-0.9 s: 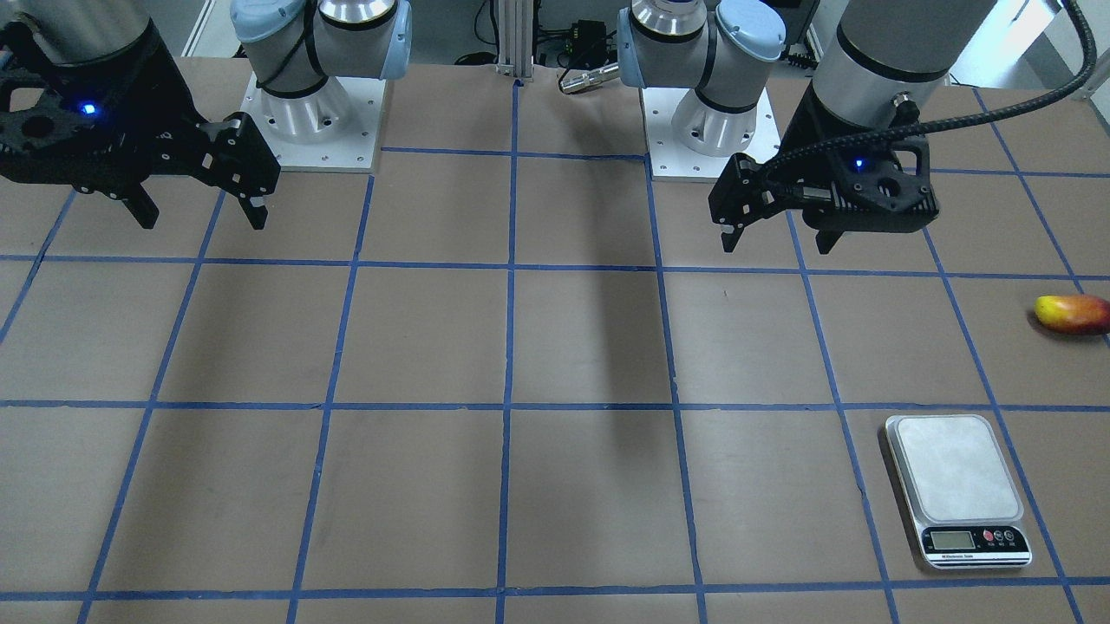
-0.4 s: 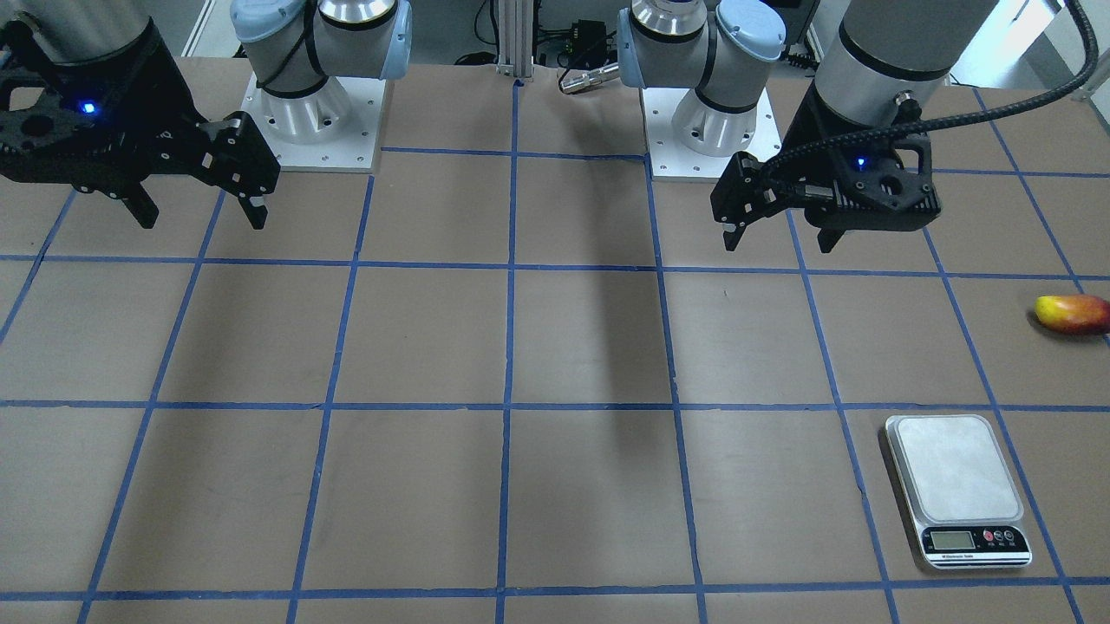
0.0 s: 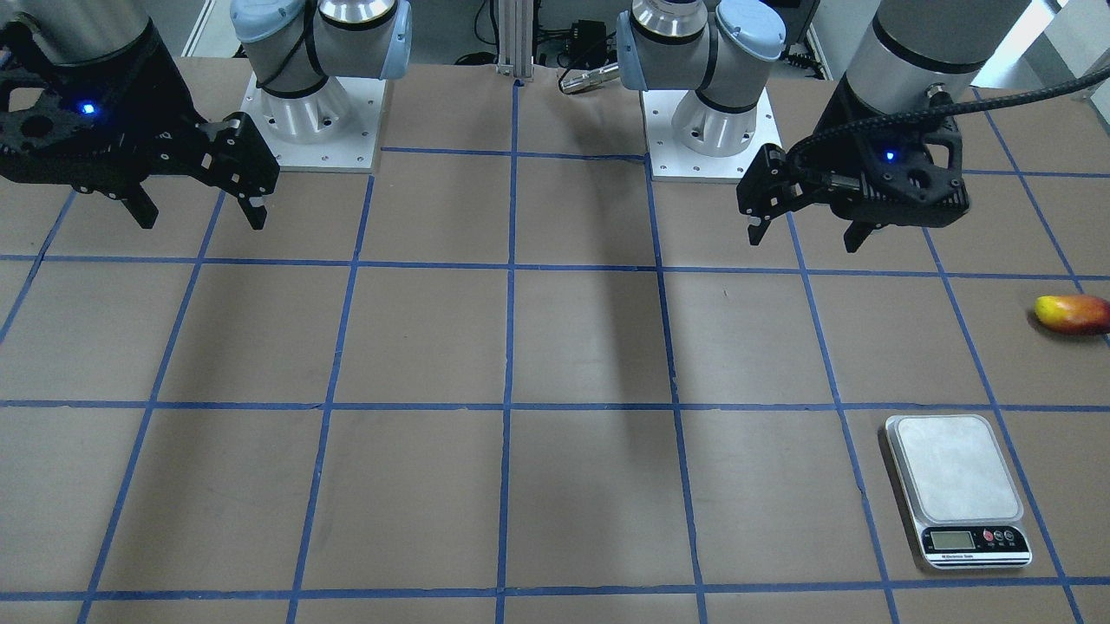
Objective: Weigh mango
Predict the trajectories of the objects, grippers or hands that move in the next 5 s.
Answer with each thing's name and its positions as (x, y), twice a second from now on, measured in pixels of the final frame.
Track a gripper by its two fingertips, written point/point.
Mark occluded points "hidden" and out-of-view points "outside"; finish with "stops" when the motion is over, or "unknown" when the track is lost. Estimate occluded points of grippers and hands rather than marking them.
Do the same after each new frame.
red-yellow mango: (1074, 314) (1074, 314) (1074, 314) (1074, 314) (1074, 314) (1074, 314) (1074, 314) (1076, 313) (1078, 311) (1081, 310) (1105, 325)
robot's left gripper: (845, 245)/(758, 238) (959, 236)/(870, 214) (1082, 223)/(1002, 184) outside/(1098, 196) outside outside outside/(1088, 289) (1085, 343)/(1065, 296) (1079, 343)/(1061, 300) (1084, 337)/(1070, 304) outside

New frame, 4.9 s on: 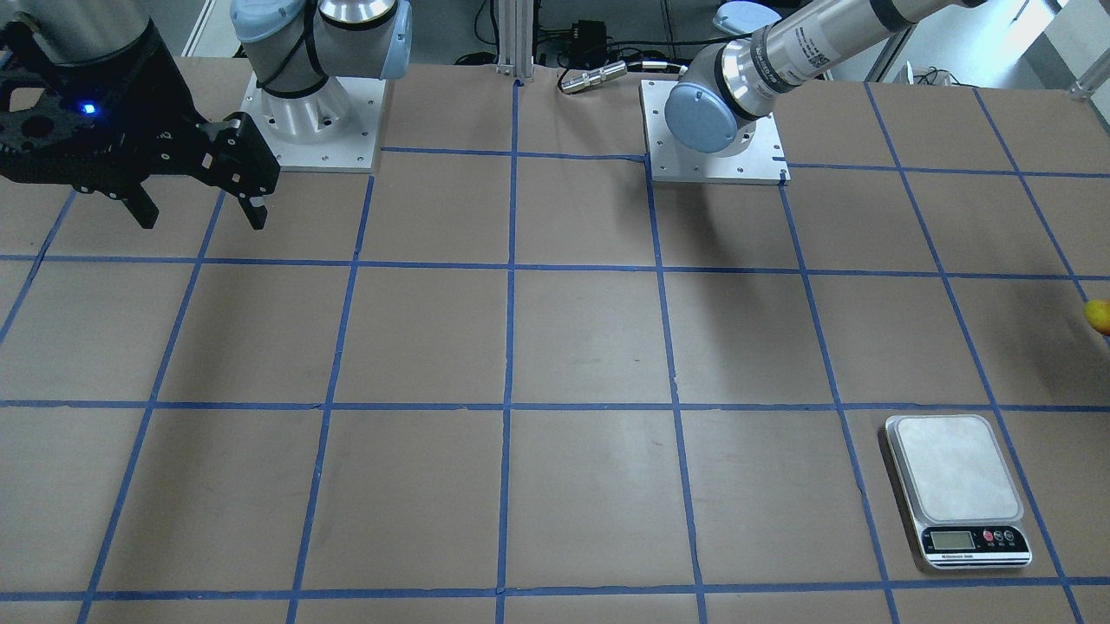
red-yellow mango: (1108, 317) (1075, 372) (1040, 426) (1011, 460) (994, 462) (977, 464) stops
robot's left gripper: outside outside (1098, 471)/(1071, 424) (1010, 490)/(987, 444) (981, 493)/(961, 448) (984, 499)/(957, 442) (1023, 484)/(981, 419) (1045, 373)/(983, 313) (1016, 268)/(941, 224) (909, 237)/(827, 215) (790, 226)/(710, 220)

